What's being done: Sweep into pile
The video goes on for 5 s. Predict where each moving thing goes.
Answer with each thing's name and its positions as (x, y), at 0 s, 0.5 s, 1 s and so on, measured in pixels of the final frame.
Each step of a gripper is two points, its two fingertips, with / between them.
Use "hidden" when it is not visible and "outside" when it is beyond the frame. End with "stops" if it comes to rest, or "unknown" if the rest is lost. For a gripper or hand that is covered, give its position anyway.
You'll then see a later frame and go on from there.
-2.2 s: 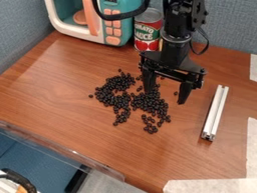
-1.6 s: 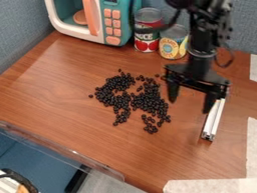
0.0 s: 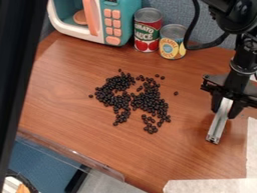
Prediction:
silver metal bar: (222, 114) (222, 114) (221, 114) (216, 113) (211, 112) (210, 113) (209, 113) (197, 111) (179, 105) (159, 96) (140, 90)
black beans: (134, 99) (134, 99) (134, 99) (134, 99) (134, 99) (134, 99) (134, 99) (134, 99) (133, 98) (129, 97) (118, 96)
black robot gripper: (214, 112)/(231, 118) (214, 113)/(231, 119) (213, 113)/(229, 119) (205, 111)/(226, 120) (195, 109)/(225, 122) (197, 111)/(221, 121) (200, 112)/(218, 120) (190, 111)/(205, 117) (172, 105)/(186, 110) (153, 96)/(167, 101) (133, 90)/(147, 95)

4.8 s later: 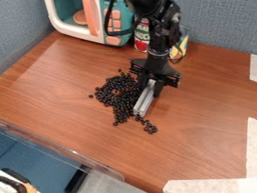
silver metal bar: (148, 92) (130, 88) (122, 87) (123, 87) (139, 103) (154, 119) (158, 126) (160, 131) (152, 124) (137, 113) (119, 104)
black beans: (123, 96) (113, 95) (108, 95) (108, 95) (108, 95) (108, 95) (108, 95) (108, 95) (107, 95) (106, 94) (102, 92)
black robot gripper: (142, 92)/(156, 97) (123, 89)/(137, 93) (115, 88)/(129, 92) (116, 87)/(131, 91) (132, 103)/(147, 108) (147, 119)/(163, 125) (152, 126)/(167, 132) (153, 131)/(169, 137) (147, 123)/(161, 130) (132, 111)/(145, 118) (114, 102)/(127, 108)

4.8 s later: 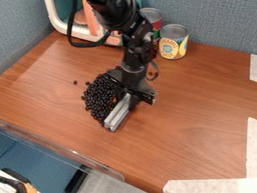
silver metal bar: (124, 106) (113, 101) (107, 95) (116, 92) (147, 90) (165, 83) (158, 76) (144, 70) (131, 66) (118, 68) (106, 70)
black beans: (104, 92) (99, 91) (96, 91) (96, 91) (96, 91) (96, 91) (96, 91) (96, 91) (95, 91) (92, 92) (90, 92)
black robot gripper: (118, 104)/(131, 110) (107, 99)/(120, 105) (101, 94)/(114, 100) (110, 91)/(125, 97) (141, 90)/(155, 95) (159, 84)/(173, 87) (151, 78)/(165, 80) (137, 72)/(151, 73) (124, 69)/(138, 69) (111, 71)/(125, 71) (98, 74)/(112, 73)

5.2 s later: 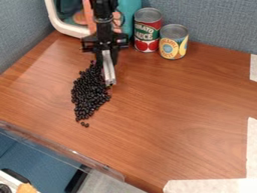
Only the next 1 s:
silver metal bar: (107, 62) (134, 70) (150, 96)
black robot gripper: (100, 66)/(114, 65) (127, 73)/(142, 74) (143, 97)/(157, 102)

